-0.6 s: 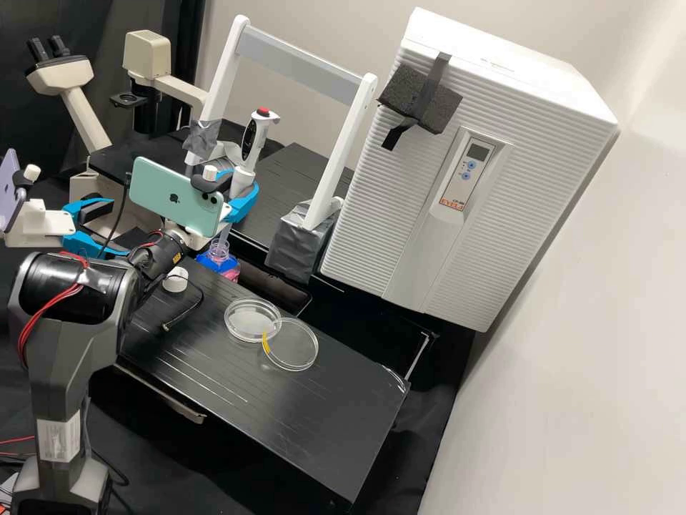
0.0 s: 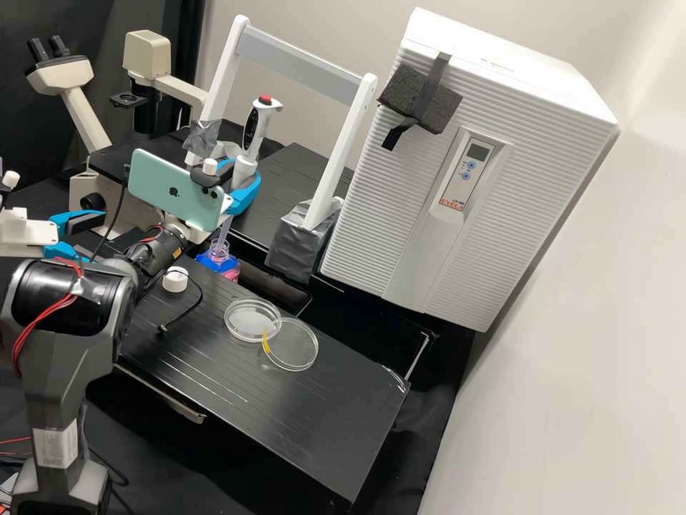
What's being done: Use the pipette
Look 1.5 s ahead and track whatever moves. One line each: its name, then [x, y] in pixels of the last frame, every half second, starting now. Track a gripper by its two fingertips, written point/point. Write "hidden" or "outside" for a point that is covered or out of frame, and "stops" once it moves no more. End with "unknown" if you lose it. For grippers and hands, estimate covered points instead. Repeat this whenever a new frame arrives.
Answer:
white pipette with red button: [247, 162] [259, 134] [283, 167] [320, 197]
robot's left gripper: [101, 266]/[95, 217] [94, 277]/[100, 225] [91, 291]/[110, 233] [93, 303]/[115, 243]
robot's right gripper: [256, 175]/[238, 164] [271, 148]/[250, 136] [301, 186]/[279, 173] [329, 210]/[308, 194]

